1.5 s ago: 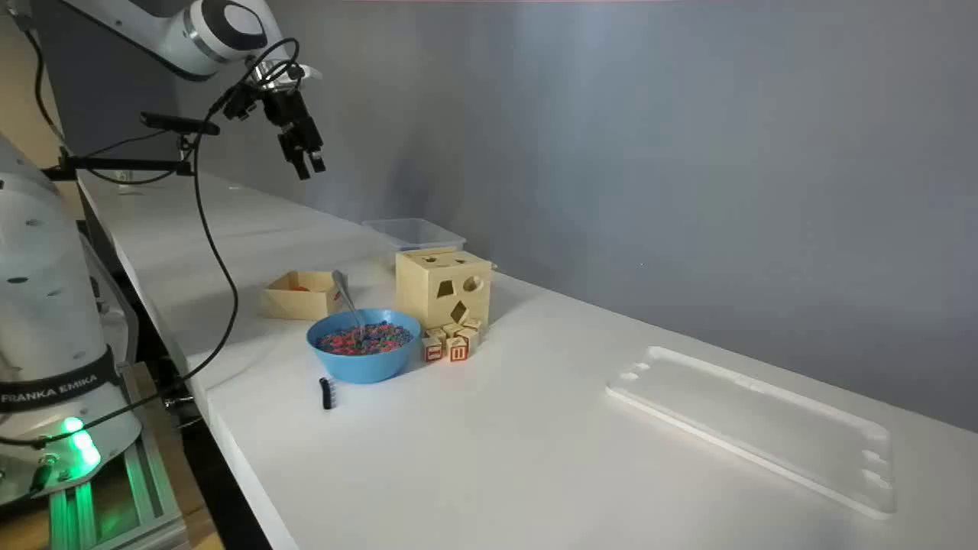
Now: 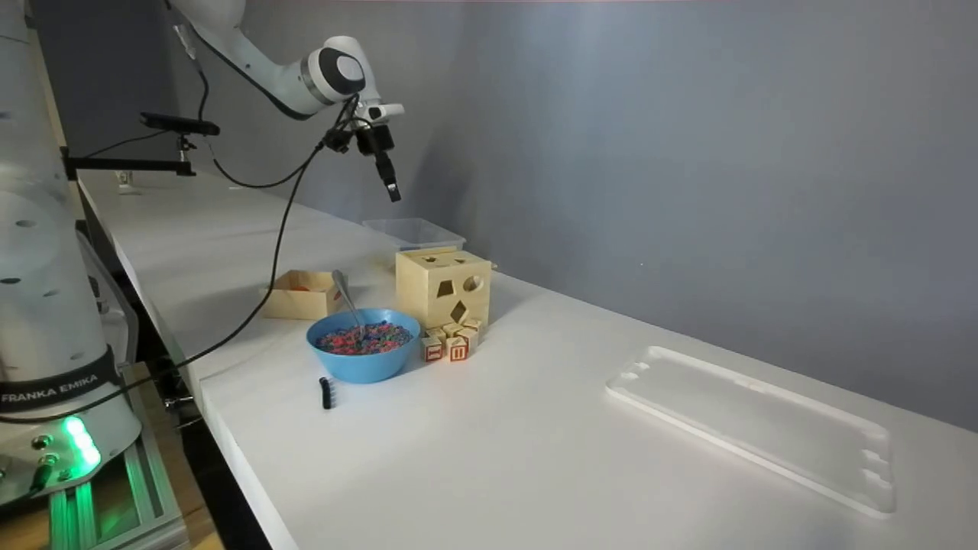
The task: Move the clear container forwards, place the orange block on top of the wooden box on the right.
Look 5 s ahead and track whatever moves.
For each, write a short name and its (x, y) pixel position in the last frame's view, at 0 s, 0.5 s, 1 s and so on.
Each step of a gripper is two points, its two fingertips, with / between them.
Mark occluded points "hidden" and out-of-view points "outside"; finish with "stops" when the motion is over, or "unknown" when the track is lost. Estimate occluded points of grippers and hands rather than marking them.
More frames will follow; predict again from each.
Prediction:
clear plastic container: (414, 247) (414, 247) (414, 247) (414, 247) (406, 250) (389, 255) (373, 261) (369, 262) stops
gripper: (397, 200)/(396, 199) (408, 220)/(407, 219) (423, 249)/(418, 245) (424, 254)/(418, 250) (416, 265)/(412, 262) (407, 264)/(406, 263) (402, 265)/(400, 265) (403, 265)/(390, 264) (402, 222)/(381, 222) (387, 230)/(371, 230) (384, 241)/(368, 240)

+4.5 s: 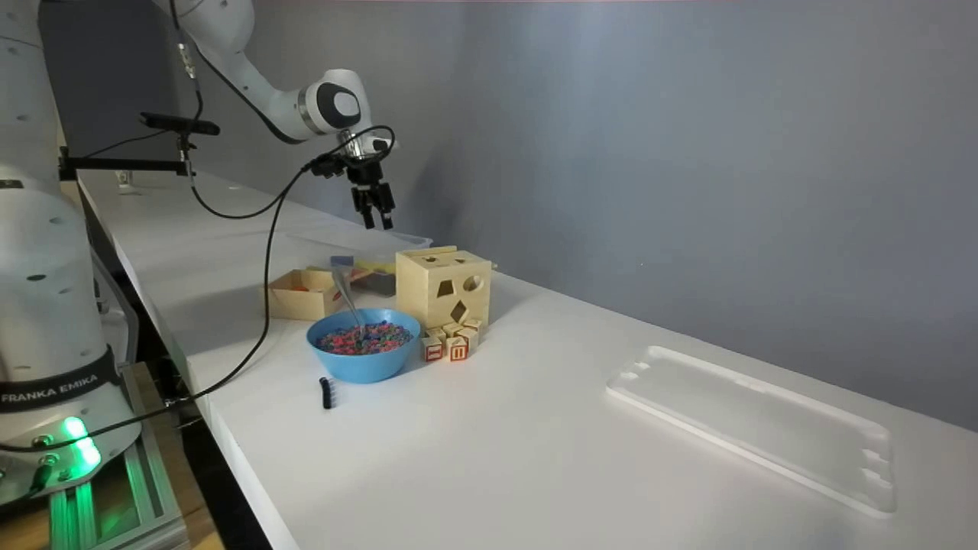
orange block: (356, 278) (356, 278) (356, 278) (356, 278) (356, 278) (356, 268) (363, 236) (381, 212) (405, 208) (428, 207) (454, 215)
gripper: (388, 228)/(372, 228) (384, 241)/(368, 240) (377, 253)/(356, 249) (368, 273)/(346, 266) (368, 275)/(349, 269) (363, 272)/(352, 269) (369, 233)/(359, 232) (392, 206)/(386, 206) (405, 206)/(400, 205) (427, 199)/(423, 198) (461, 213)/(458, 212)

